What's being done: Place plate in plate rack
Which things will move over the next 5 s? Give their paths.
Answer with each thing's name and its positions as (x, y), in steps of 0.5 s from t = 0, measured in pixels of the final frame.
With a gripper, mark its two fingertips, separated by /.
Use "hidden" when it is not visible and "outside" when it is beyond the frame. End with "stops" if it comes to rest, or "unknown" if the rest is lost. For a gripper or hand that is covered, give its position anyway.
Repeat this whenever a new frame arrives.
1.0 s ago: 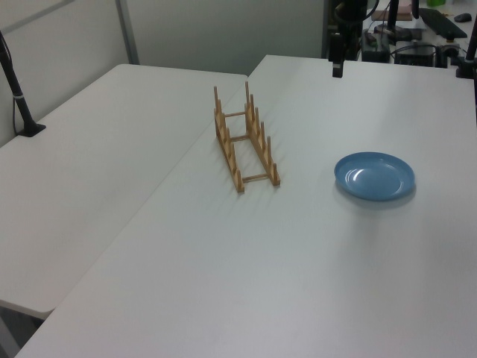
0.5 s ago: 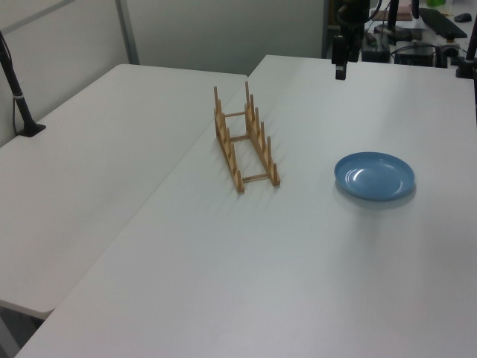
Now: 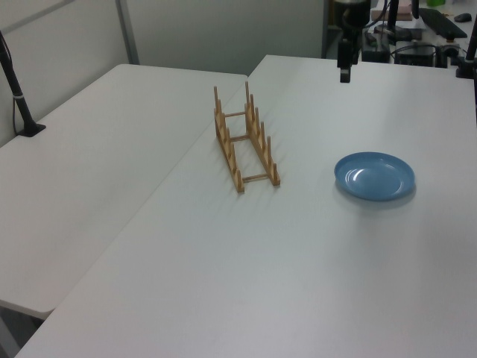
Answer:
blue plate: (374, 176) (374, 176) (374, 176) (374, 176) (371, 175) (354, 171) (332, 151) (289, 107) (252, 69) (235, 77) (232, 86)
gripper: (352, 65)/(345, 82) (354, 100)/(355, 118) (361, 136)/(364, 151) (362, 149)/(364, 158) (360, 154)/(362, 162) (351, 149)/(351, 151) (334, 124)/(334, 125) (305, 79)/(305, 80) (280, 45)/(279, 46) (263, 55)/(262, 56) (260, 62)/(259, 63)

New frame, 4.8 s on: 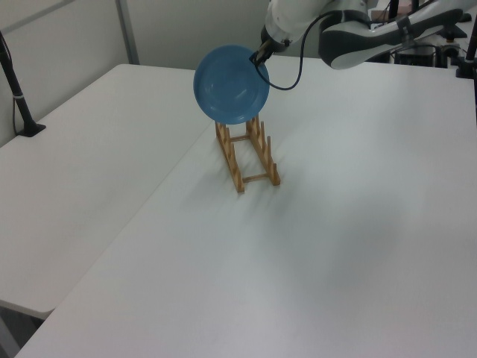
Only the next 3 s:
blue plate: (231, 84) (235, 89) (237, 95) (240, 108) (242, 115) stops
gripper: (260, 62)/(259, 63) (263, 65)/(262, 66) (264, 70)/(263, 71) (266, 76)/(262, 81) (273, 67)/(252, 87) (287, 68)/(263, 81) (336, 60)/(321, 75)

